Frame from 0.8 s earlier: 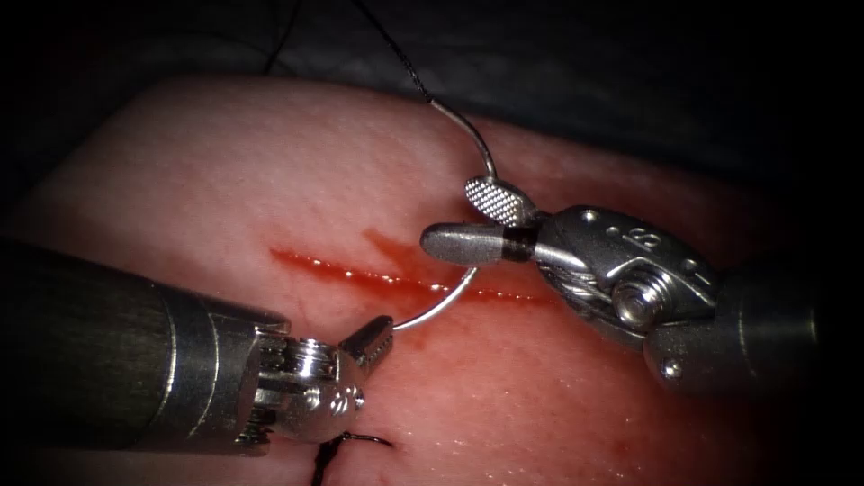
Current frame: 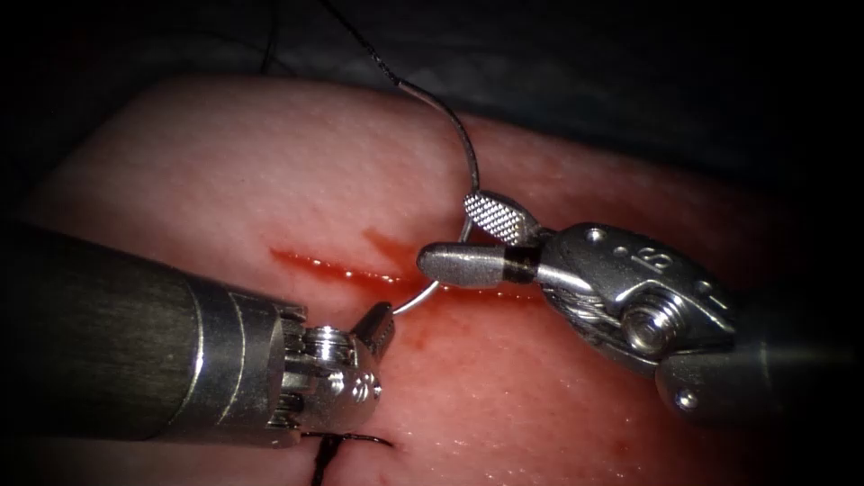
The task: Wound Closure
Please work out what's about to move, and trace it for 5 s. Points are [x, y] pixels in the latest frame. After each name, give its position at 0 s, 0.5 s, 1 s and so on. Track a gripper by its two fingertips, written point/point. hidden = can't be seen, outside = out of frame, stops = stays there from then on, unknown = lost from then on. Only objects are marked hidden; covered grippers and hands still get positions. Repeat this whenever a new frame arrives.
curved suture needle: [452, 203] [447, 198] [442, 193] [451, 197] [459, 201] [468, 205] [476, 203] [494, 198] [535, 190] [522, 231] [485, 235]
black suture thread: [354, 32] [347, 31] [340, 30] [356, 34] [377, 35] [397, 37] [414, 36] [460, 30] [527, 27] [385, 54] [351, 78]
left gripper: [385, 305]/[391, 316] [381, 302]/[388, 310] [378, 298]/[385, 304] [383, 302]/[391, 306] [389, 305]/[397, 309] [395, 308]/[403, 311] [394, 268]/[405, 317] [393, 240]/[401, 354] [370, 265]/[387, 367] [317, 257]/[319, 274] [317, 271]/[317, 286]
right gripper: [419, 259]/[468, 200] [434, 227]/[492, 173] [450, 195]/[515, 146] [437, 178]/[504, 131] [442, 166]/[490, 133] [448, 153]/[477, 134] [452, 145]/[475, 132] [477, 130]/[498, 117] [517, 115]/[536, 99] [491, 153]/[512, 135] [450, 159]/[464, 132]

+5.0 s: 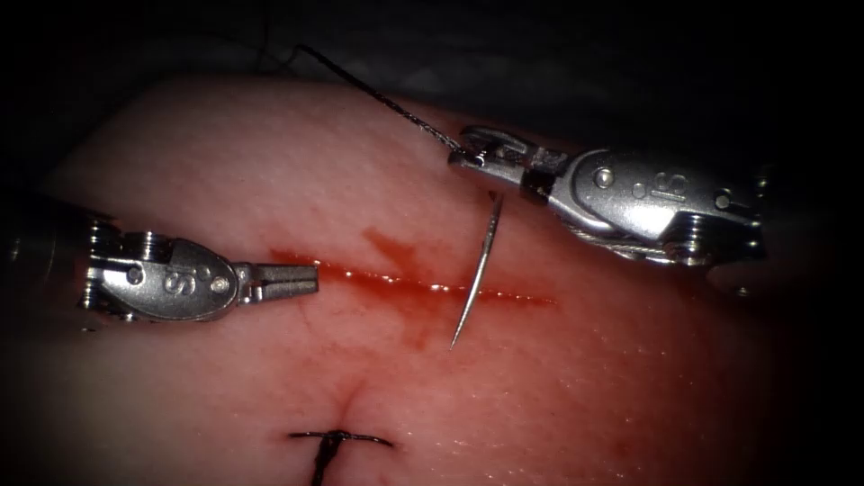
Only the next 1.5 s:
curved suture needle: [485, 235] [430, 207] [376, 180] [347, 166]
black suture thread: [351, 78] [290, 95] [229, 112] [196, 135]
left gripper: [317, 271]/[317, 286] [314, 280]/[314, 295] [310, 289]/[310, 303] [308, 295]/[308, 307]
right gripper: [450, 159]/[464, 132] [395, 138]/[409, 111] [340, 117]/[353, 90] [313, 114]/[323, 86]

